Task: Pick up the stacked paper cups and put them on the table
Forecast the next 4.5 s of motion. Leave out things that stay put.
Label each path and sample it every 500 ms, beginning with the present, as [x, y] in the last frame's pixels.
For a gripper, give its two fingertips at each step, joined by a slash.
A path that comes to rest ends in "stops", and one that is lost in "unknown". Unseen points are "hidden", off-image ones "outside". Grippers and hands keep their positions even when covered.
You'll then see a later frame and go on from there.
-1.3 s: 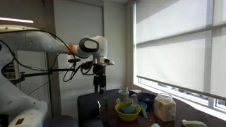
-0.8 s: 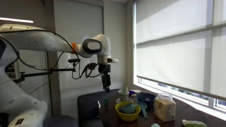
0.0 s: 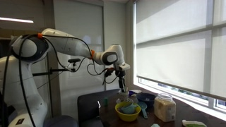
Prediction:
stacked patterned paper cups: [123, 96] [123, 96] [124, 97] [124, 88] [131, 72] [147, 89] [160, 101] [171, 111] [177, 117] [177, 120]
gripper: [124, 92]/[125, 86] [122, 99]/[123, 94] [124, 99]/[124, 96] [124, 91]/[124, 91] [130, 71]/[130, 71] [146, 88]/[146, 87] [161, 108]/[161, 107] [170, 112]/[171, 111] [176, 115]/[176, 115] [176, 119]/[176, 119]

